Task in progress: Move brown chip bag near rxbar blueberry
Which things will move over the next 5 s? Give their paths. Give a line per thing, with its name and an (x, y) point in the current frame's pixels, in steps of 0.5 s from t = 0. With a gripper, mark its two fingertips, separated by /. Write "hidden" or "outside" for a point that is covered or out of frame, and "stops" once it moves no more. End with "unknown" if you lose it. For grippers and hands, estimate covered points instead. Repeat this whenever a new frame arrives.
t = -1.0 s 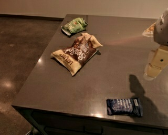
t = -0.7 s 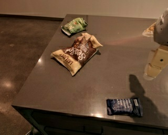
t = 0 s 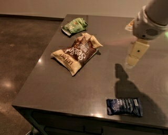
brown chip bag: (78, 53) (78, 53) (78, 53) (78, 53) (78, 53) (78, 53) (78, 52) (81, 51) (87, 50) (98, 62) (108, 73)
robot gripper: (126, 28)/(129, 67) (109, 27)/(112, 62) (92, 26)/(98, 59) (86, 28)/(91, 57) (83, 30)/(88, 57) (81, 34)/(87, 57) (82, 41)/(86, 56) (84, 47)/(87, 53) (89, 47)/(92, 51) (101, 55)/(105, 60) (112, 62)/(117, 68)

